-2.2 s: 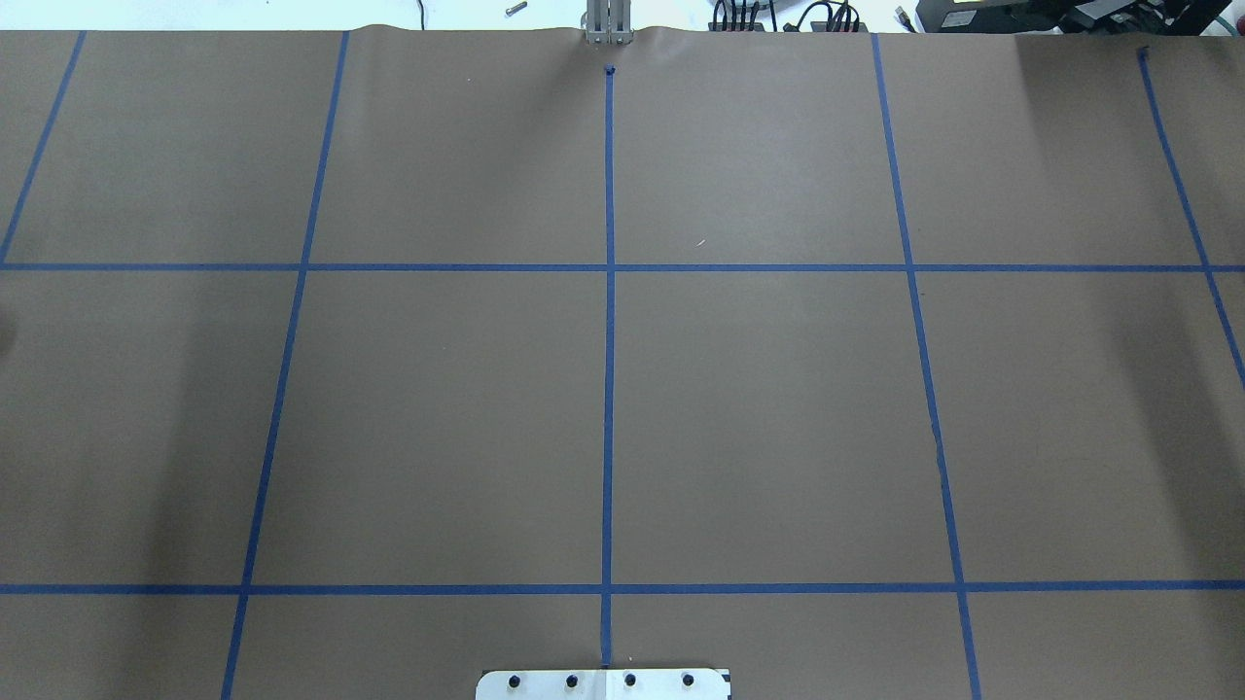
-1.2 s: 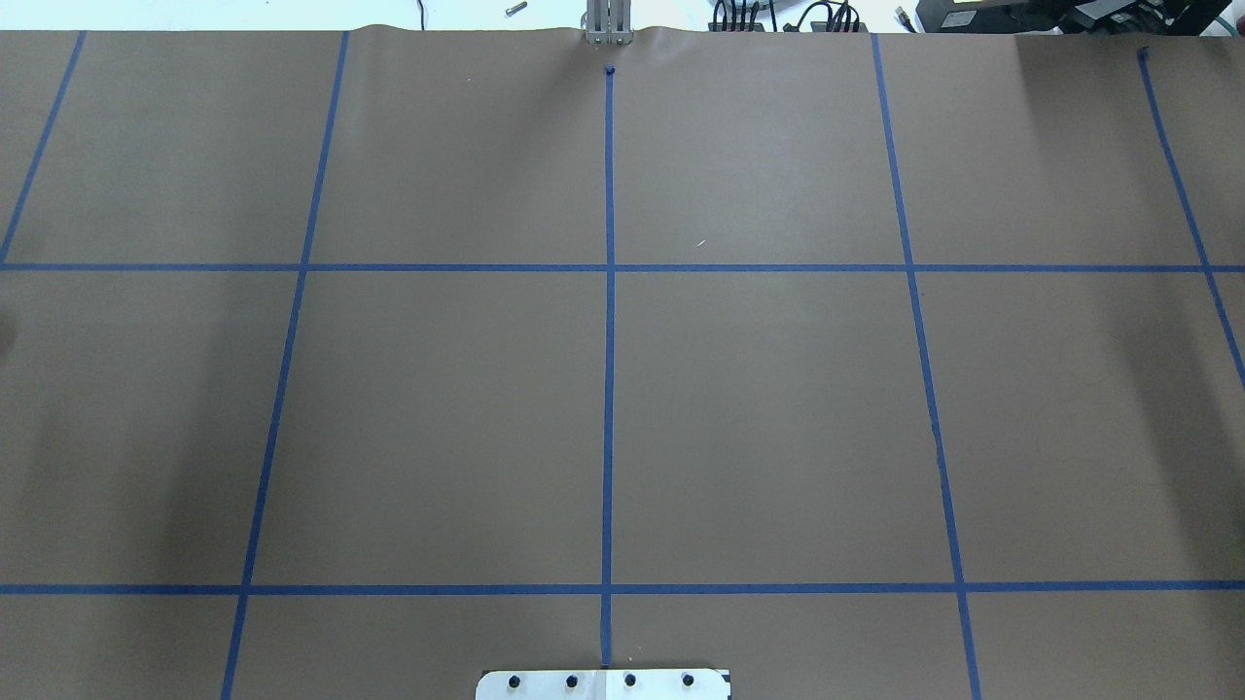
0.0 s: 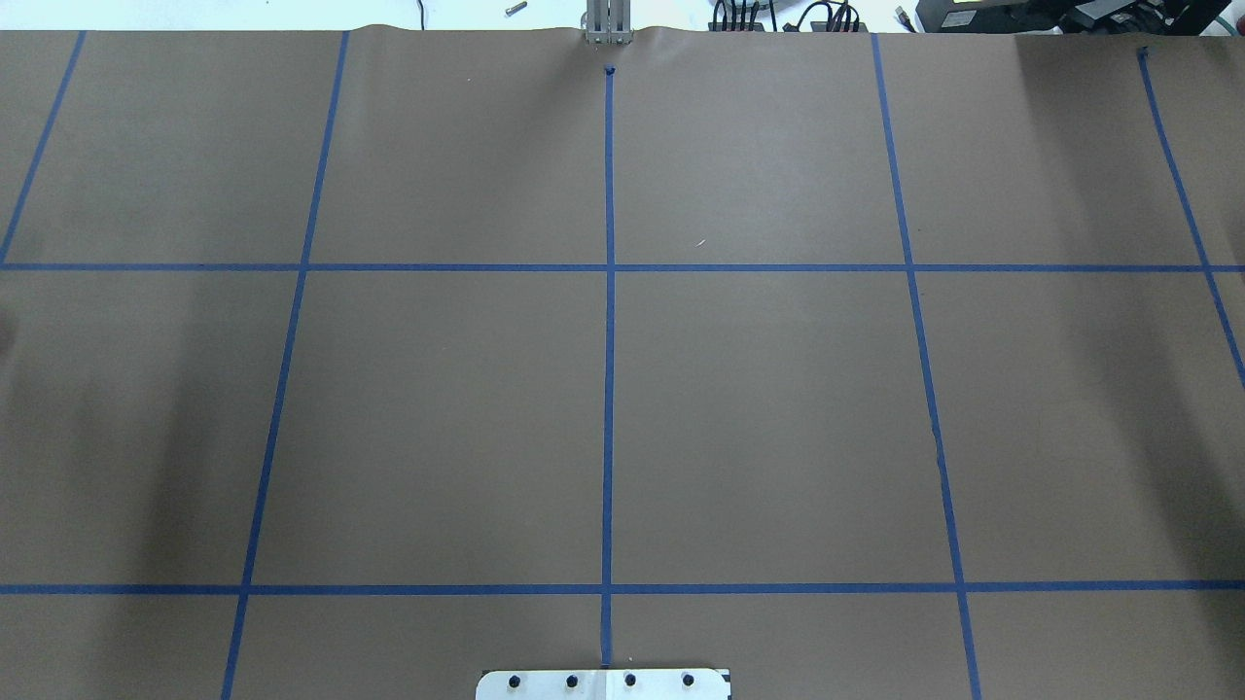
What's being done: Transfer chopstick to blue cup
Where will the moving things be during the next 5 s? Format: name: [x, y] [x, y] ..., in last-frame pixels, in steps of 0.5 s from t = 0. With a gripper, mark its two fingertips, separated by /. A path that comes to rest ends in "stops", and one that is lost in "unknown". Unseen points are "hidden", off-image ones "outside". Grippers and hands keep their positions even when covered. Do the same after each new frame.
blue cup: hidden hidden hidden hidden hidden hidden [192, 261] [449, 318] [576, 362] [601, 371] [601, 371]
left gripper: outside outside outside outside outside outside [197, 251]/[218, 254] [472, 310]/[491, 312] [593, 358]/[611, 362] [618, 369]/[643, 372] [597, 348]/[663, 347]

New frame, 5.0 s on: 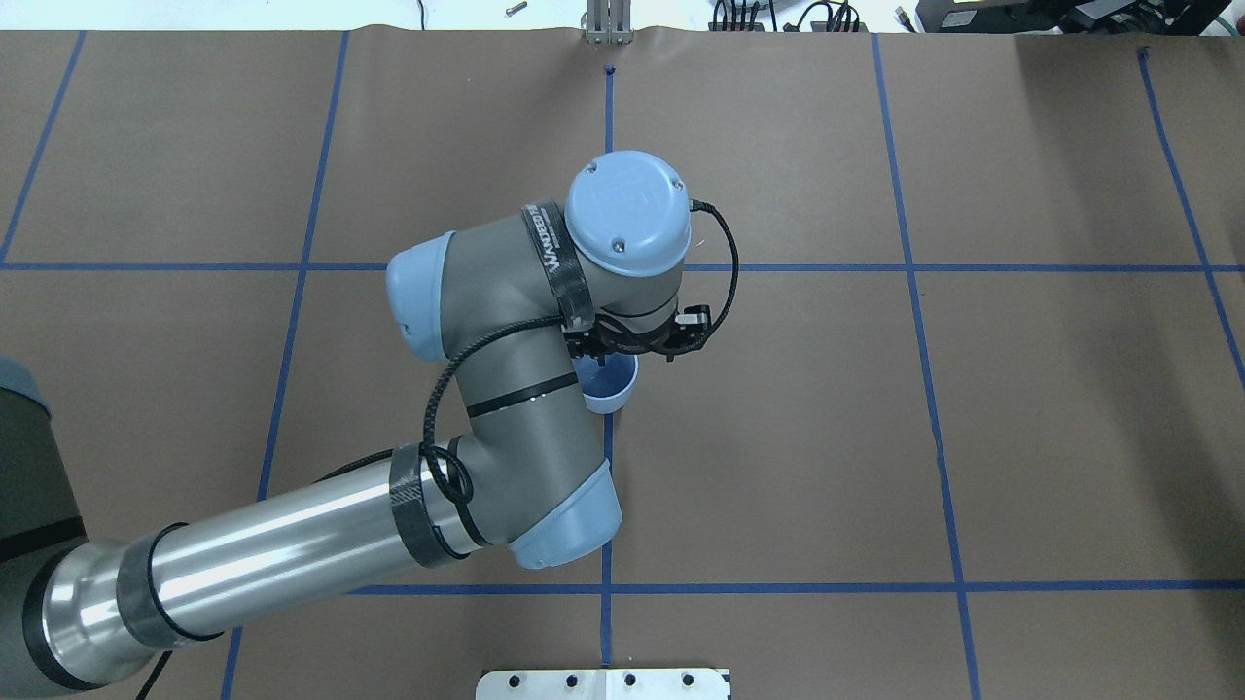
left gripper: [605, 356]/[667, 356] [422, 232]/[517, 236] [141, 131]/[200, 143] outside outside outside outside outside outside outside outside

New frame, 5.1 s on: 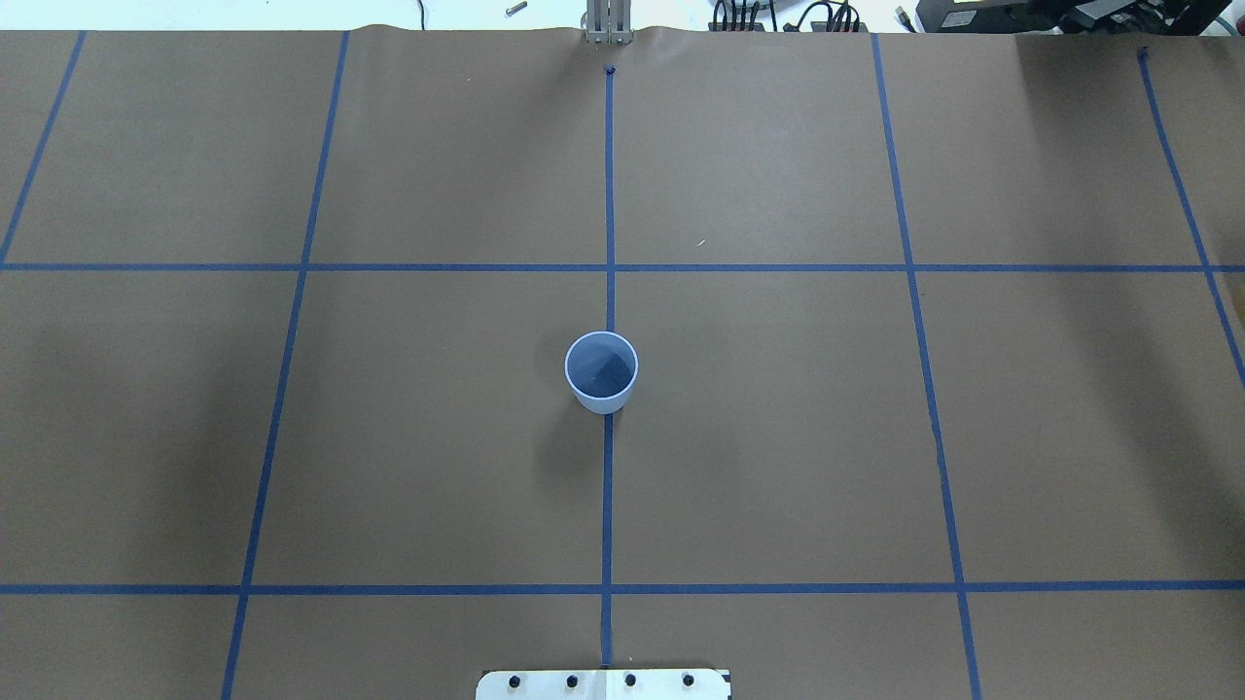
pink chopstick: hidden [1237, 196] [1130, 164] [876, 222] [707, 286] [628, 328] [624, 344] [638, 357] stops
right gripper: outside outside [1199, 109]/[1207, 123] [927, 167]/[937, 181] [747, 239]/[756, 252] [661, 283]/[670, 297] [652, 300]/[660, 314] [640, 305]/[650, 325] [618, 267]/[629, 293] [708, 186]/[721, 217] [896, 112]/[908, 146]

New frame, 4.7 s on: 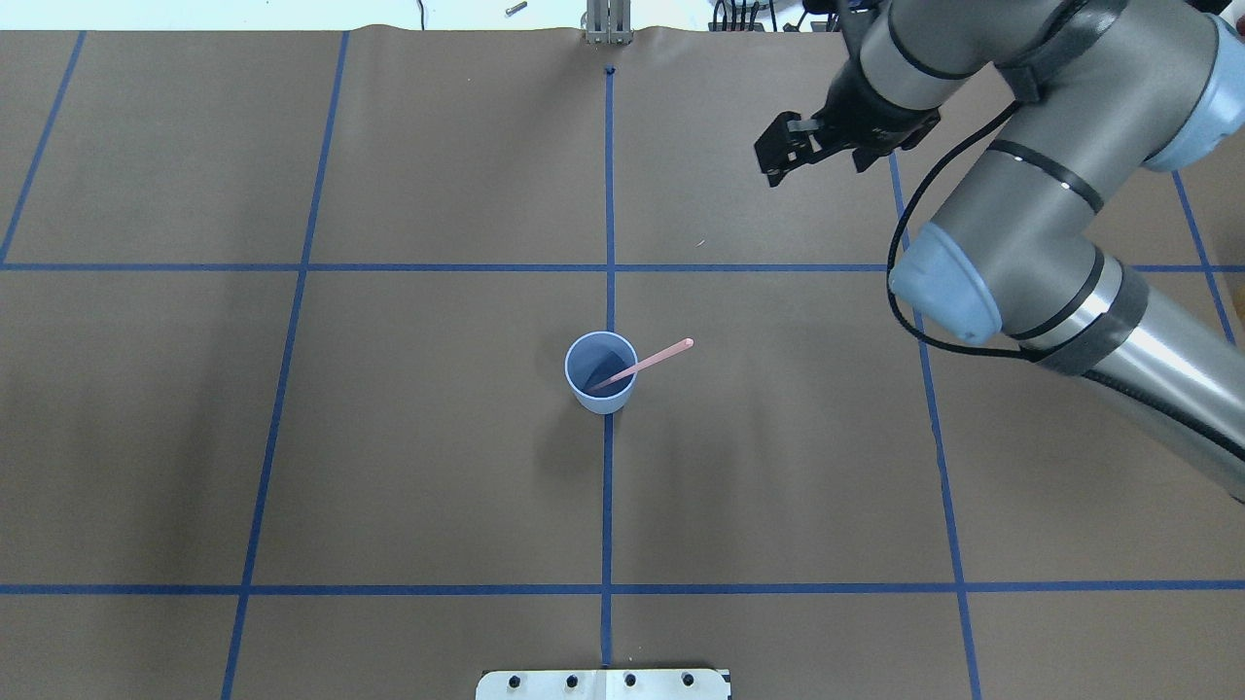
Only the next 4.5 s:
right gripper: [759, 150]/[772, 183] [983, 106]/[993, 141] [1206, 144]/[1204, 175] outside outside outside outside outside outside outside

